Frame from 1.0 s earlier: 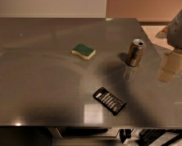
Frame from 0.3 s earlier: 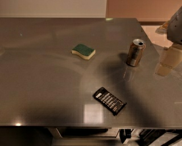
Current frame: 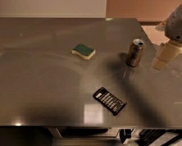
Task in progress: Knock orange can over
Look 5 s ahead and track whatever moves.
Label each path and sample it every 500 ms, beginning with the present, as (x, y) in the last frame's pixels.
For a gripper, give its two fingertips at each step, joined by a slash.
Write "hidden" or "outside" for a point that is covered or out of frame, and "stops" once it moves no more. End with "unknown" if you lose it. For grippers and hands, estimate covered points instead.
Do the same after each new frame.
orange soda can: (136, 53) (136, 53) (136, 53) (136, 53) (136, 53) (135, 53) (135, 52) (133, 49) (129, 49) (127, 53) (126, 58)
robot gripper: (154, 71)/(156, 29) (147, 65)/(154, 29) (140, 60)/(152, 30) (136, 58)/(150, 33) (134, 57)/(148, 35) (133, 55)/(141, 41) (133, 53)/(138, 45) (132, 51)/(136, 43) (129, 51)/(131, 42) (127, 55)/(129, 47) (126, 61)/(127, 52)

